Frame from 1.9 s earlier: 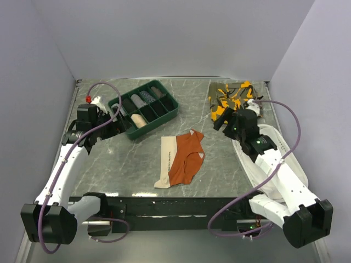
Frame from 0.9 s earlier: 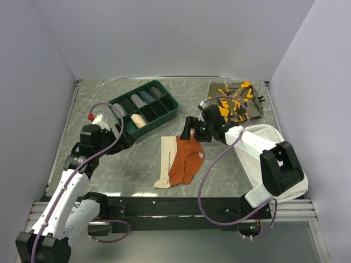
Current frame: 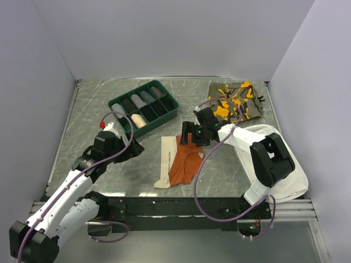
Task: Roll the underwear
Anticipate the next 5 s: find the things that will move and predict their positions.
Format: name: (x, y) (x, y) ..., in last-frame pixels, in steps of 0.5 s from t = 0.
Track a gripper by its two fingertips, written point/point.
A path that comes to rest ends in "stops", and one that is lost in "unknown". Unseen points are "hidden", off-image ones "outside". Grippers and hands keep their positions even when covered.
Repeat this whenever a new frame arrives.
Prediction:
orange underwear with cream waistband: (180, 159) (180, 159) (180, 159) (180, 159) (180, 159) (185, 156) (183, 168) (183, 174) stops
robot's left gripper: (128, 154)/(143, 148) (137, 163)/(152, 158) (146, 176)/(161, 172) (154, 182)/(168, 179) (162, 188)/(176, 187) (158, 186)/(172, 183) (146, 171)/(161, 164) (142, 167)/(157, 162) stops
robot's right gripper: (180, 144)/(195, 145) (182, 143)/(197, 143) (177, 146)/(192, 145) (165, 138)/(179, 137) (163, 143)/(176, 143) (169, 136)/(183, 138) (179, 142)/(191, 148) (185, 138)/(200, 139) (187, 149)/(196, 146) (184, 149)/(190, 147) (185, 150)/(185, 150)

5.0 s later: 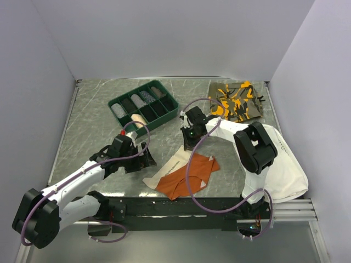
orange underwear with cream waistband: (183, 174) (185, 147) (185, 148) (185, 149) (185, 149) (182, 147) (179, 144) (168, 146) (171, 170) (174, 166) (176, 161)
robot's left gripper: (141, 168)/(156, 163) (139, 168)/(154, 162) (143, 157)/(158, 150) (148, 149)/(159, 142) (149, 145)/(155, 140) (151, 143)/(151, 143) (143, 134)/(143, 134) (132, 141)/(132, 141) (135, 152)/(135, 152) (147, 149)/(147, 149) (141, 143)/(149, 141)
robot's right gripper: (185, 149)/(185, 149) (195, 126)/(195, 126) (192, 138)/(192, 138) (193, 136)/(193, 136) (193, 136)/(193, 136) (193, 135)/(193, 135) (196, 129)/(196, 129) (199, 137)/(199, 137) (195, 139)/(195, 139) (195, 143)/(195, 143) (194, 129)/(197, 130)

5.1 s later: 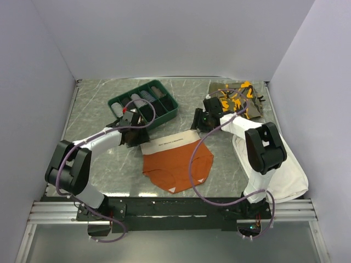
orange underwear with cream waistband: (176, 160) (176, 160) (176, 160) (173, 160) (171, 160) stops
green divided tray of rolled garments: (143, 108) (143, 108) (143, 108) (143, 108) (143, 108) (143, 107) (141, 105) (140, 102) stops
robot's left gripper: (137, 144)/(149, 140) (142, 145)/(151, 142) (148, 159)/(152, 157) (144, 166)/(147, 164) (138, 161)/(141, 158) (137, 143)/(146, 138) (148, 131)/(156, 126) (154, 124)/(162, 120) (170, 115)/(177, 111) (176, 110)/(184, 106) (173, 111)/(182, 108)
robot's right gripper: (191, 129)/(200, 131) (194, 129)/(195, 129) (187, 149)/(187, 149) (187, 152)/(187, 152) (184, 156)/(184, 156) (179, 147)/(179, 147) (181, 144)/(181, 144) (182, 145)/(182, 145) (184, 147)/(184, 147) (187, 148)/(187, 148) (193, 146)/(195, 146)

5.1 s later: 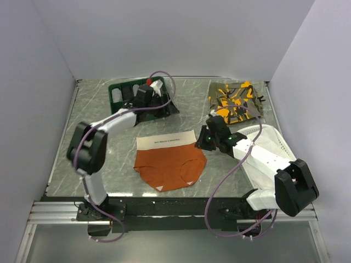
robot's left gripper: (170, 114)/(179, 112) (180, 119)/(190, 118) (189, 130)/(200, 129) (190, 131)/(200, 130) (191, 131)/(201, 131) (192, 133)/(200, 132) (193, 133)/(198, 133) (194, 134)/(196, 133) stops
robot's right gripper: (196, 145)/(198, 146) (208, 158)/(210, 159) (208, 160)/(210, 162) (206, 158)/(208, 159) (204, 156)/(206, 157) (205, 157)/(207, 158) (205, 157)/(207, 158) (205, 157)/(207, 158) (206, 158)/(206, 158) (207, 157)/(213, 160) (206, 158)/(210, 160)

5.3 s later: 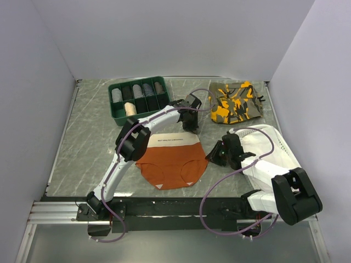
orange underwear with cream waistband: (171, 159) (172, 159) (173, 159) (173, 157) (169, 156) stops
robot's left gripper: (196, 133)/(197, 133) (196, 133)/(197, 133) (194, 133)/(194, 133) (193, 120)/(193, 120) (176, 121)/(176, 121) (165, 123)/(165, 123) stops
robot's right gripper: (206, 158)/(208, 159) (208, 159)/(208, 159) (209, 153)/(209, 153) (202, 148)/(202, 148) (182, 152)/(182, 152) (177, 154)/(177, 154) (171, 156)/(174, 155) (170, 156)/(175, 155) (167, 154)/(171, 153) (169, 153)/(173, 152) (171, 151)/(172, 151)

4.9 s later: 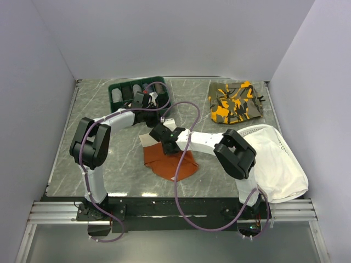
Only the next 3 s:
robot's left gripper: (166, 126)/(166, 126) (166, 126)/(166, 126) (166, 125)/(166, 125) (164, 125)/(164, 125) (158, 123)/(158, 123) (150, 129)/(150, 129) (144, 132)/(144, 132)
robot's right gripper: (171, 151)/(172, 151) (172, 150)/(172, 150) (172, 146)/(172, 146) (174, 146)/(174, 146) (168, 152)/(168, 152) (159, 160)/(159, 160) (153, 164)/(153, 164)

